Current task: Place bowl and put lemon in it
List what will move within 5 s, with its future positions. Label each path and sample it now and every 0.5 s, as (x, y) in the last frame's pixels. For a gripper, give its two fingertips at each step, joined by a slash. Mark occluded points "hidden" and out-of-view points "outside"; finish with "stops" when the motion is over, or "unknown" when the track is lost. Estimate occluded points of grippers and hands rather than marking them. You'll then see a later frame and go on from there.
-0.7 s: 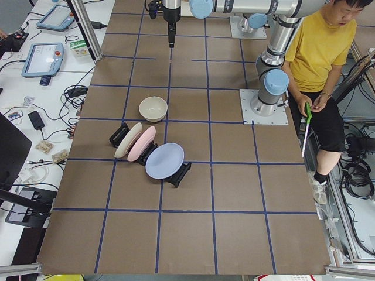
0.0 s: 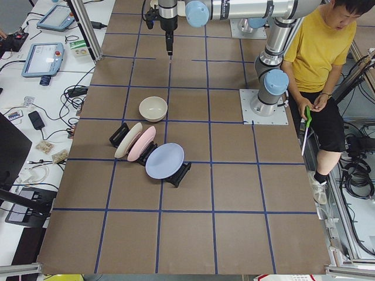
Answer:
cream bowl: (153, 109) (153, 109) (153, 109) (153, 109) (153, 108) (153, 108) (154, 107) (158, 86) (162, 63) (166, 52) (169, 53)
right gripper: (170, 55)/(170, 53) (165, 85)/(164, 82) (160, 113)/(159, 109) (153, 122)/(154, 116) (152, 121)/(153, 117) (152, 120)/(152, 117) (151, 119)/(152, 117) (156, 97)/(156, 95) (161, 74)/(161, 71) (165, 62)/(165, 59) (168, 62)/(168, 59)

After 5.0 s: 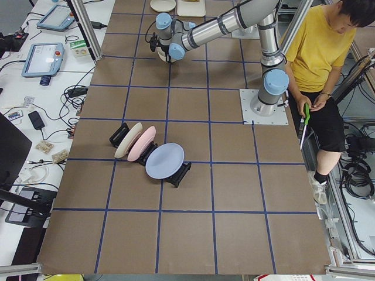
yellow lemon: hidden hidden hidden hidden (167, 34) (166, 42) (166, 48) (168, 51) (169, 54) stops
right gripper: (168, 62)/(168, 60) (163, 60)/(162, 57) (158, 57)/(157, 53) (166, 50)/(165, 47) (173, 44)/(173, 41) (174, 44)/(173, 41) (175, 44)/(174, 40) (175, 42)/(175, 38) stops
left gripper: outside outside outside outside (163, 39)/(170, 35) (160, 47)/(166, 43) (160, 53)/(164, 47) (162, 55)/(165, 49) (163, 57)/(165, 50) (163, 57)/(165, 50) outside

